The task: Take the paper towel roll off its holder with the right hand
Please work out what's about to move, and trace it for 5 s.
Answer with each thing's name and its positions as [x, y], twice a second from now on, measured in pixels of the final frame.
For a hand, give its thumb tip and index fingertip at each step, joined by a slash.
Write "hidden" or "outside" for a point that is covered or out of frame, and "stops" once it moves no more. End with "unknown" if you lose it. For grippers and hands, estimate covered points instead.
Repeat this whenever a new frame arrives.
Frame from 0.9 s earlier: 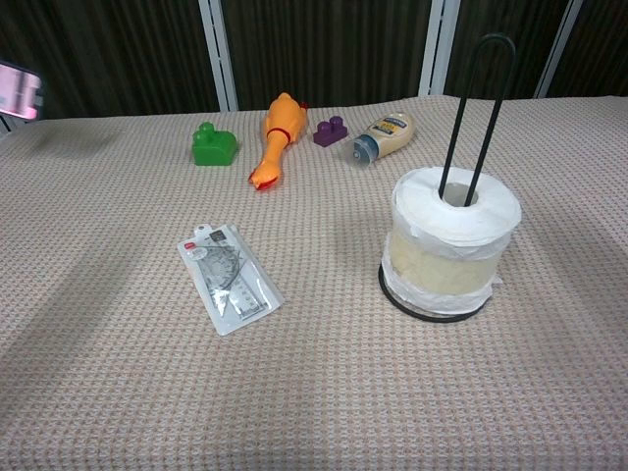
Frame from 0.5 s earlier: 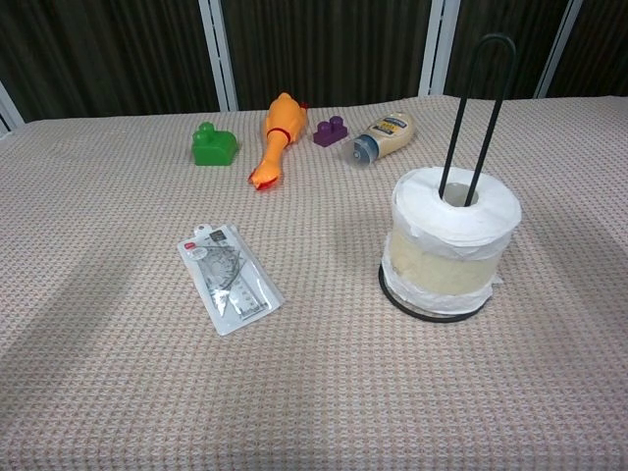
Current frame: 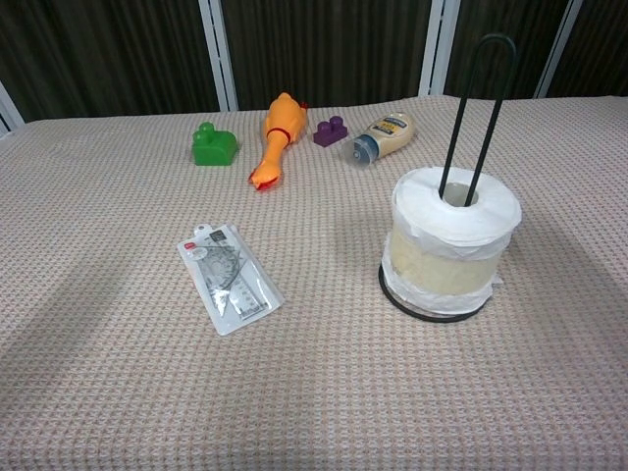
white paper towel roll: [450, 239] [450, 239] [450, 239] [444, 239] [430, 226] [432, 141] hidden [626, 65] [626, 254] stops
black wire towel holder: [454, 201] [454, 201] [454, 201] [449, 201] [435, 198] [413, 195] [391, 207] stops
right robot hand: outside [547, 235]/[512, 129] [491, 251]/[467, 148] [440, 262]/[426, 163] [421, 247]/[414, 153] [423, 160]/[426, 54] outside outside outside outside outside

